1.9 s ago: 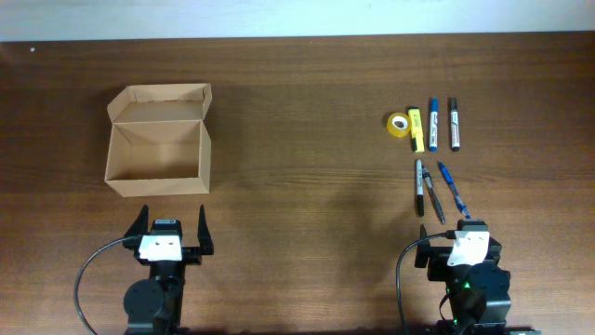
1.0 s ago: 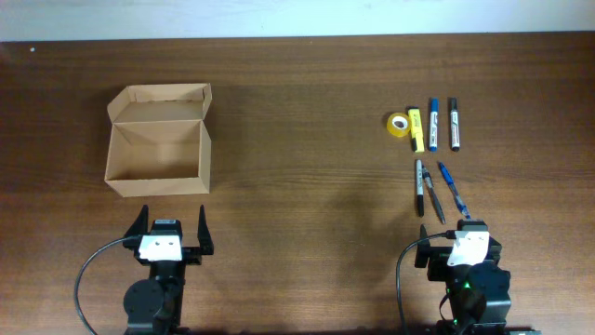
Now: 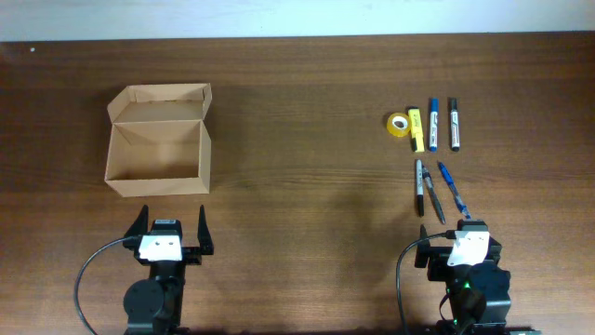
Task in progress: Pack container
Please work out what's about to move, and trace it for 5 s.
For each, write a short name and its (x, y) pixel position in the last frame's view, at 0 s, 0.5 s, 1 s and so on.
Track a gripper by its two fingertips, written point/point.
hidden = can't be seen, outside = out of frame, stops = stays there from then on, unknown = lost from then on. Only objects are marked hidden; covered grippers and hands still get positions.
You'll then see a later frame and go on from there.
robot's left gripper: (148, 208)/(199, 207) (148, 208)/(199, 207) (148, 208)/(199, 207) (148, 208)/(199, 207) (148, 208)/(199, 207) (150, 209)/(201, 207) (142, 182)/(195, 179) (171, 123)/(217, 124) (189, 148)/(223, 148) (193, 160)/(216, 159) (205, 160)/(205, 160)
robot's right gripper: (424, 227)/(473, 227) (424, 227)/(473, 227) (424, 227)/(473, 227) (424, 227)/(473, 227) (424, 227)/(473, 227) (422, 228)/(471, 227) (418, 221)/(466, 217) (406, 165)/(452, 159) (388, 171)/(428, 165) (388, 179)/(428, 174) (388, 186)/(428, 182)

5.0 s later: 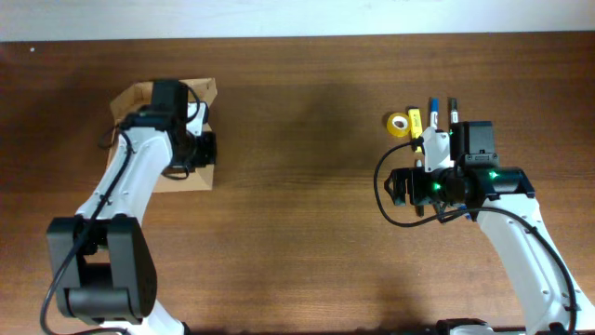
open cardboard box: (163, 136) (234, 122) (272, 127) (273, 139) stops
yellow tape roll: (398, 125) (398, 125) (398, 125) (398, 125) (398, 125) (398, 125) (398, 125) (398, 125) (397, 125) (392, 121) (380, 90)
robot's left gripper: (205, 160)/(205, 160) (277, 146)/(277, 146) (317, 151)/(317, 151) (312, 158)/(326, 158) (297, 121)/(338, 122) (182, 81)/(232, 72) (117, 88)/(166, 70) stops
robot's right gripper: (388, 186)/(428, 182) (429, 166)/(476, 175) (457, 166)/(501, 184) (456, 163)/(501, 181) (457, 158)/(502, 176) (392, 107)/(434, 108) (374, 117)/(409, 116) (368, 114)/(402, 113) (367, 125)/(398, 124) (385, 128)/(386, 128) (386, 104)/(386, 104)

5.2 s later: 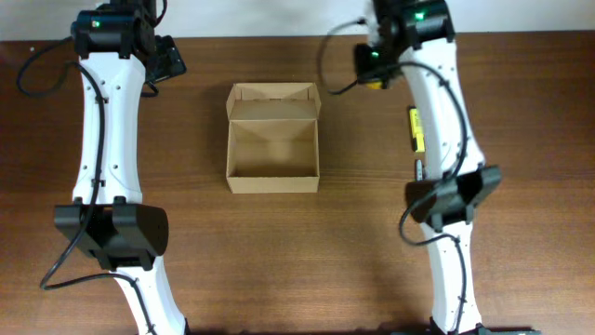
yellow tape roll: (375, 77) hidden hidden hidden (280, 167) (280, 167) (280, 167) (280, 167) (280, 167) hidden hidden
yellow highlighter: (416, 129) (416, 129) (416, 129) (416, 129) (416, 129) (416, 129) (416, 129) (416, 131) (403, 135) (345, 146) (286, 156)
robot's right gripper: (366, 74)/(366, 74) (263, 123)/(263, 122) (270, 162)/(270, 162) (268, 164)/(280, 145) (392, 48)/(426, 37) (413, 120)/(438, 119) (404, 135)/(427, 135) (406, 138)/(426, 138) (412, 138)/(414, 138) (334, 79)/(336, 78) (269, 152)/(270, 150)

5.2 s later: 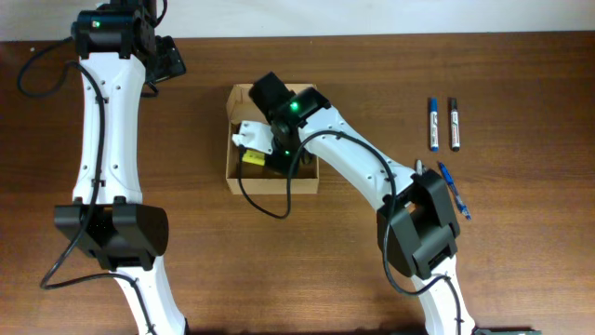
white marker with blue cap: (434, 125) (434, 125) (434, 125) (434, 125) (434, 125) (424, 122) (371, 109) (318, 95) (274, 101) (275, 150) (281, 153)
robot's right gripper: (276, 162)/(276, 161) (285, 176)/(290, 157) (282, 100)/(302, 80) (419, 79)/(443, 78) (423, 116)/(444, 119) (416, 131)/(436, 134) (424, 132)/(425, 132) (391, 62)/(391, 62) (282, 123)/(282, 122) (286, 160)/(287, 159) (280, 160)/(290, 138)

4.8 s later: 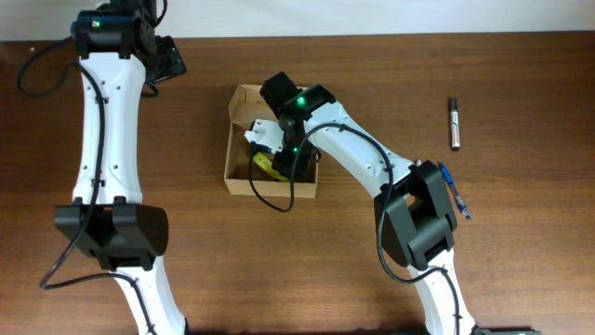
white marker with black cap: (454, 125) (454, 125) (454, 125) (454, 125) (454, 125) (436, 105) (340, 84) (278, 113) (277, 148) (284, 149) (284, 149)
robot's right gripper: (285, 174)/(292, 152) (301, 69)/(328, 47) (433, 90)/(461, 89) (454, 110)/(480, 114) (440, 135)/(459, 137) (435, 130)/(436, 130) (344, 55)/(344, 55) (289, 139)/(289, 139) (289, 160)/(291, 157) (282, 150)/(294, 130) (393, 87)/(424, 68)

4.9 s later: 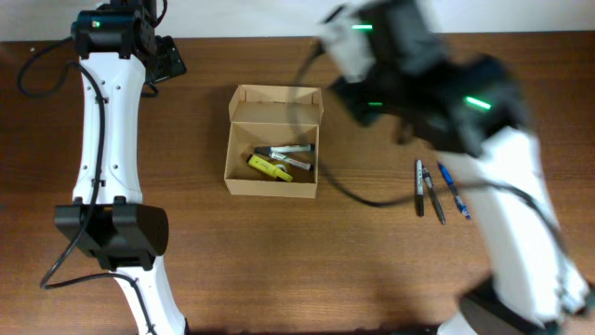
slim grey and black permanent marker: (419, 188) (419, 188) (419, 188) (417, 187) (408, 182) hidden (272, 174) hidden (283, 161) stops
robot's right gripper: (353, 84)/(380, 62) (420, 174)/(446, 173) (411, 189)/(432, 191) (414, 193)/(422, 194) (403, 166)/(403, 166) (313, 117)/(313, 116) (281, 173)/(281, 172) (277, 180)/(281, 161) (299, 93)/(318, 66) (448, 114)/(477, 109) (421, 173)/(444, 171)

